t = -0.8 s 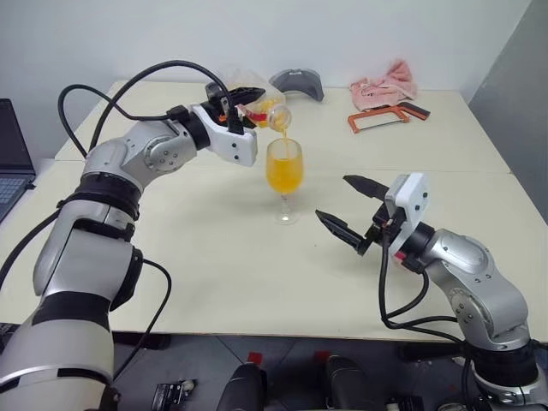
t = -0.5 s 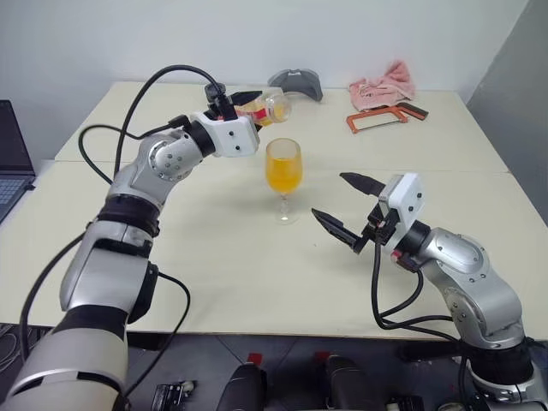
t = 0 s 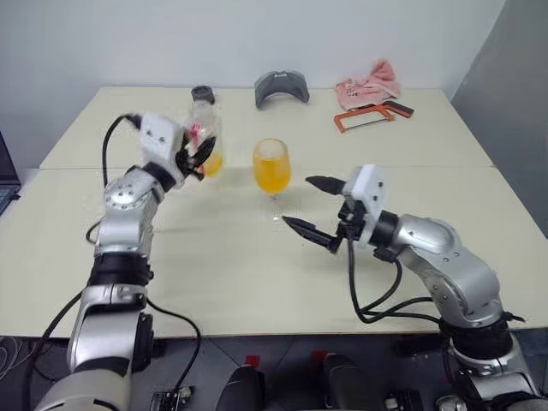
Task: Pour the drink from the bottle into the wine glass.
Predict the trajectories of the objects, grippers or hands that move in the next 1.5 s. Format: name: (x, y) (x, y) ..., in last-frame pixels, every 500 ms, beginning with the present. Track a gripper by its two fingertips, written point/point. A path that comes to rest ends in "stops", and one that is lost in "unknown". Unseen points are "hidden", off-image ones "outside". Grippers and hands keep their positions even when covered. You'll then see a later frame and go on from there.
clear plastic bottle of orange drink: (204, 140) (166, 175) stops
left gripper: (180, 133)/(217, 136) (141, 167)/(173, 165) (144, 174)/(180, 176) (151, 187)/(186, 193)
right gripper: (282, 217)/(305, 179) (248, 225)/(268, 187) (248, 225)/(269, 187) (274, 247)/(293, 213)

